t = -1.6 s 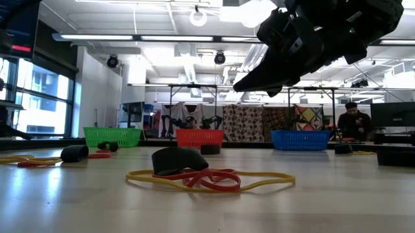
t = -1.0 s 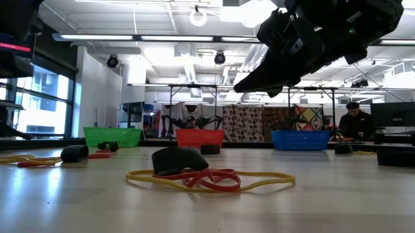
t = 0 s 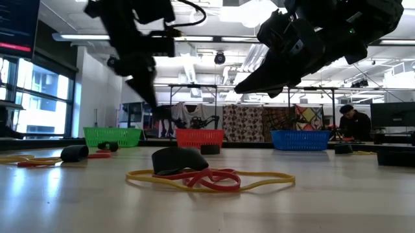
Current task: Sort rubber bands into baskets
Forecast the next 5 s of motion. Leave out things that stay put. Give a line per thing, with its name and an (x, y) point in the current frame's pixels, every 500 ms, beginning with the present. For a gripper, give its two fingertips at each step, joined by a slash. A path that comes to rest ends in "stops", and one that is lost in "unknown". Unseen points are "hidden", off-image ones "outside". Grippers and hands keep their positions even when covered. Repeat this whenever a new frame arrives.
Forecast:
robot's left gripper: (158, 107)/(158, 107) (181, 104)/(181, 104) (192, 120)/(192, 120) (191, 128)/(191, 129) (192, 129)/(193, 129) (200, 106)/(200, 106) (190, 77)/(190, 77) (184, 70)/(184, 70) stops
robot's right gripper: (237, 90)/(237, 90) (237, 93)/(237, 93) (238, 97)/(238, 97) (239, 98)/(239, 98) (239, 98)/(239, 98) (247, 112)/(247, 112) (251, 111)/(251, 111) (282, 116)/(282, 116) (402, 111)/(385, 119) outside outside

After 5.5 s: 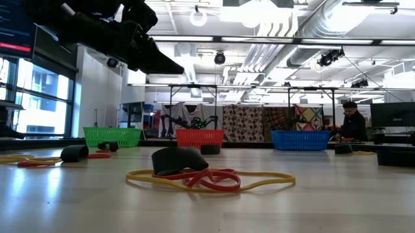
thin red rubber band: hidden hidden hidden hidden hidden hidden (388, 135) (319, 131) (258, 147) (249, 159) (249, 160)
robot's left gripper: (184, 71)/(184, 71) (183, 72)/(183, 72) (182, 73)/(182, 73) (181, 75)/(181, 75) (180, 77)/(180, 77) (178, 81)/(178, 81) (178, 82)/(178, 82) (178, 72)/(177, 71) (200, 83)/(198, 77) (212, 92)/(212, 87) (202, 96)/(201, 93)
robot's right gripper: outside outside outside outside outside outside outside (308, 68)/(308, 68) (248, 61)/(248, 61) (245, 68)/(245, 68) (255, 129)/(254, 129)

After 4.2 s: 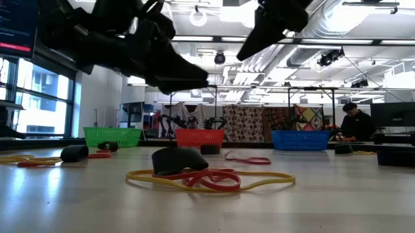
thin red rubber band: (248, 159) (249, 160) (249, 160) (250, 161) (246, 148) (242, 135) (224, 129) (214, 126) (213, 124) (214, 126) (172, 101)
robot's left gripper: (209, 83)/(209, 76) (208, 98)/(207, 93) (193, 93)/(192, 92) (192, 92)/(192, 92) (191, 94)/(191, 94) (199, 78)/(199, 78) (203, 100)/(201, 96) (198, 111)/(197, 108) (195, 114)/(194, 112) (193, 114)/(193, 114) (180, 70)/(180, 70)
robot's right gripper: (240, 59)/(240, 59) (255, 92)/(255, 92) (253, 146)/(251, 145) (255, 167)/(253, 164) (249, 160)/(249, 160) (230, 115)/(230, 115) (221, 104)/(221, 104) (212, 96)/(212, 96) (209, 93)/(209, 93) (207, 92)/(207, 92) (211, 86)/(211, 86)

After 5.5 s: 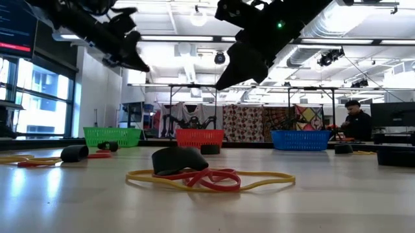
thin red rubber band: (143, 101) (121, 113) hidden hidden hidden hidden hidden hidden hidden hidden hidden
robot's left gripper: (148, 70)/(148, 70) (126, 86)/(126, 86) (117, 107)/(117, 107) (113, 110)/(118, 110) (113, 111)/(119, 112) (139, 91)/(139, 91) (148, 84)/(148, 84) (142, 73)/(142, 73) (100, 70)/(100, 70) (72, 94)/(65, 92) (85, 122)/(65, 124)
robot's right gripper: (218, 87)/(218, 87) (220, 89)/(220, 89) (220, 89)/(220, 89) (220, 89)/(220, 89) (218, 93)/(218, 93) (213, 100)/(213, 100) (205, 105)/(205, 105) (195, 95)/(195, 95) (199, 103)/(199, 103) stops

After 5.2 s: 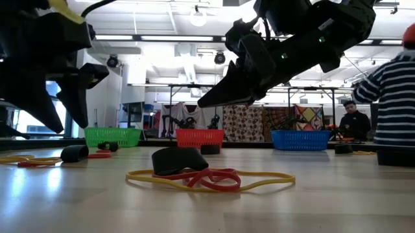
wide black rubber band: (75, 153) (75, 153) (78, 153) (82, 152) (82, 152) (77, 153) (78, 154) (104, 139) (150, 115) (185, 106) (195, 118)
robot's left gripper: (85, 125)/(63, 129) (88, 140)/(67, 146) (98, 137)/(82, 143) (89, 144)/(87, 144) (90, 134)/(90, 135) (88, 134)/(70, 140) (86, 145)/(69, 152) (101, 133)/(101, 133) (163, 110)/(163, 110) (184, 91)/(184, 91) (193, 116)/(193, 116)

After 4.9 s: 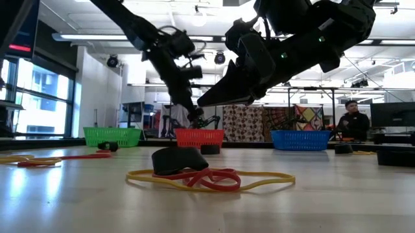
wide black rubber band: (195, 115) (195, 126) hidden hidden hidden hidden hidden hidden hidden hidden hidden
robot's left gripper: (193, 111)/(193, 111) (193, 123)/(193, 123) (191, 126)/(191, 126) (192, 127)/(192, 127) (192, 110)/(193, 112) (195, 91)/(195, 91) (188, 81)/(188, 81) (189, 66)/(189, 66) (180, 72)/(180, 72) stops
robot's right gripper: (200, 103)/(200, 103) (200, 104)/(200, 104) (200, 104)/(200, 104) (200, 104)/(200, 104) (200, 104)/(200, 104) (201, 105)/(201, 105) (201, 104)/(201, 105) (197, 100)/(197, 100) (214, 89)/(214, 89) (248, 100)/(248, 100) (351, 98)/(351, 98)

